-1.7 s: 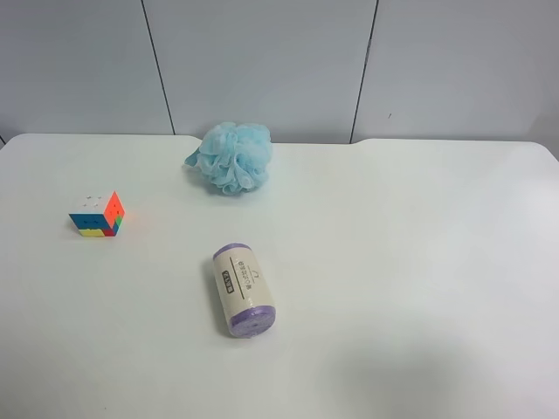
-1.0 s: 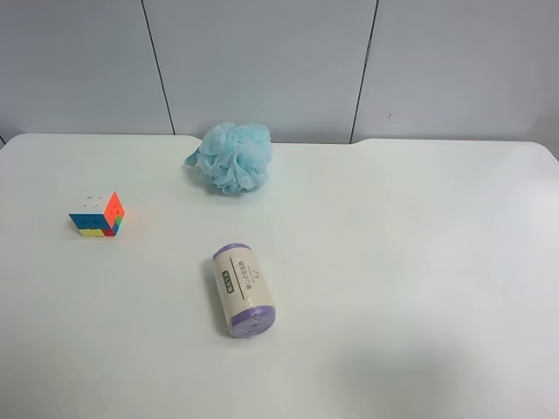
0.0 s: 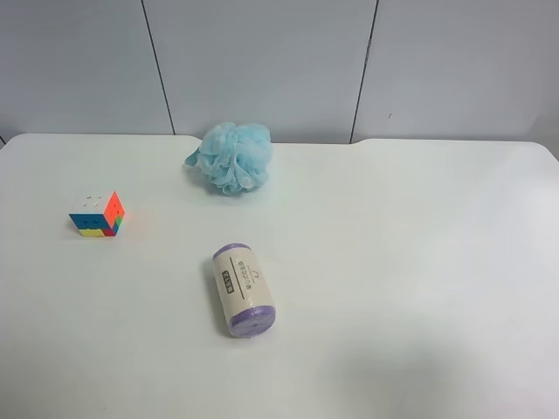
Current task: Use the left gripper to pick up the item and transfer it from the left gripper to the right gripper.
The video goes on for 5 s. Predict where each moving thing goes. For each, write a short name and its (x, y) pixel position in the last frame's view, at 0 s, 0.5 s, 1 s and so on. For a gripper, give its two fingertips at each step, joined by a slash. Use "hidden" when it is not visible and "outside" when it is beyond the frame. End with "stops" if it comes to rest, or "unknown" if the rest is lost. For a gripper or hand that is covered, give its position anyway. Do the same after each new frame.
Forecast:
left gripper: outside outside outside outside (26, 193)/(0, 192) (54, 191)/(0, 191) (79, 194)/(3, 194) (109, 203)/(35, 205) (119, 203)/(49, 205) (127, 203)/(61, 204) (126, 211)/(62, 213)

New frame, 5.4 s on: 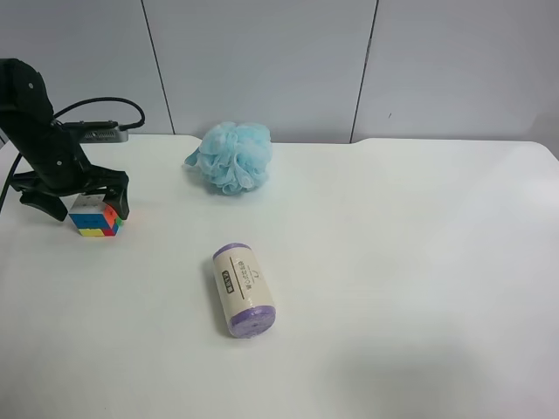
multicolored puzzle cube: (98, 214) (98, 214) (98, 214) (98, 214) (96, 213) (88, 201) (83, 168) (126, 146) (224, 153) (288, 169) (299, 202)
left gripper: (124, 218)/(62, 220) (127, 223)/(66, 223) (127, 223)/(67, 223) (122, 223)/(71, 223) (117, 222)/(74, 222) (109, 211)/(66, 210) (108, 178)/(63, 175) (150, 159)/(108, 147) (239, 173)/(208, 149) (299, 202)/(274, 161) (304, 242)/(288, 180)

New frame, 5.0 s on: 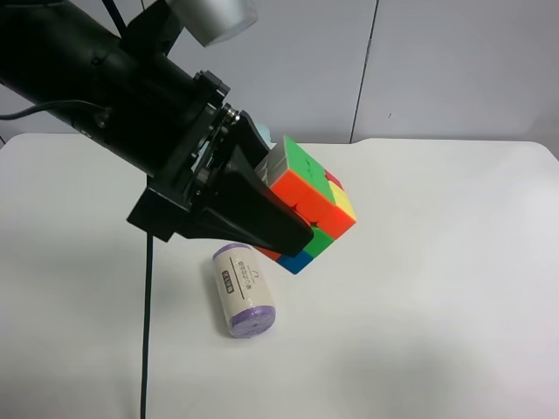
multicolored puzzle cube: (300, 204) (312, 193) (301, 129) (268, 90) (254, 61) (253, 50) (287, 50) (328, 53) (346, 59) (363, 65) (367, 63)
left gripper: (305, 245)/(289, 182) (318, 236)/(301, 170) (310, 165)/(288, 112) (279, 119)/(254, 79) (266, 86)/(239, 52) (266, 75)/(239, 40) (299, 76)/(273, 40) (340, 81)/(314, 43) (359, 91)/(332, 49) (377, 102)/(350, 55) (382, 100)/(354, 53)
right gripper: outside outside (519, 207)/(557, 227) (414, 86)/(449, 155) (367, 17)/(380, 121) (336, 3)/(343, 116) (329, 0)/(333, 114) (327, 0)/(330, 112) (327, 0)/(331, 111) (328, 0)/(332, 109) (340, 9)/(335, 98)

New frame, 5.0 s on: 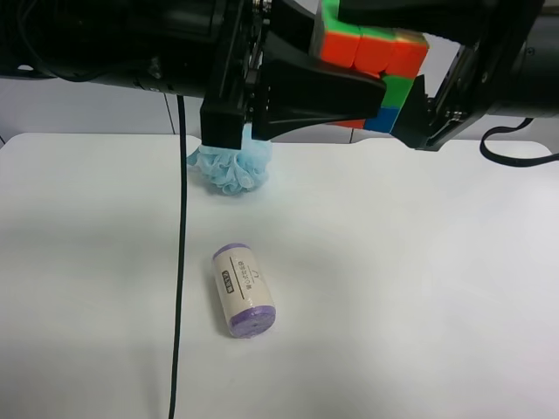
multicolored puzzle cube: (367, 63) (365, 65) (360, 81) (360, 83) (360, 88) (357, 99) (354, 117) (354, 139) (356, 158) (376, 196) (417, 214)
left gripper: (382, 100)/(354, 53) (382, 102)/(354, 55) (389, 117)/(351, 47) (388, 115)/(350, 44) (363, 93)/(333, 22) (219, 74)/(208, 23) (83, 72)/(84, 38) outside outside outside outside
right gripper: (340, 9)/(335, 98) (339, 12)/(336, 96) (337, 23)/(338, 95) (337, 25)/(338, 97) (336, 29)/(338, 100) (334, 42)/(336, 106) (332, 65)/(335, 117) (330, 92)/(335, 132) (331, 116)/(338, 149) (347, 166)/(363, 183) (384, 196)/(410, 201)

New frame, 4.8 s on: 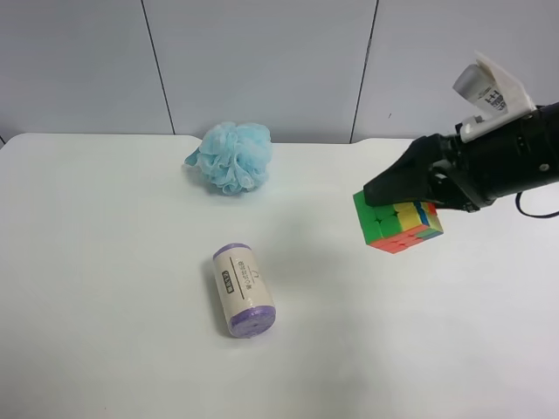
multicolored puzzle cube: (398, 216) (442, 212) (426, 210) (414, 227) (414, 240) (406, 242) stops
right gripper: (366, 195)/(390, 201) (408, 198)/(439, 201) (396, 202)/(429, 198) (387, 224)/(423, 216) (388, 237)/(424, 228) (376, 236)/(429, 231) (399, 208)/(462, 202) (443, 182)/(514, 174) (487, 175)/(557, 168) outside outside

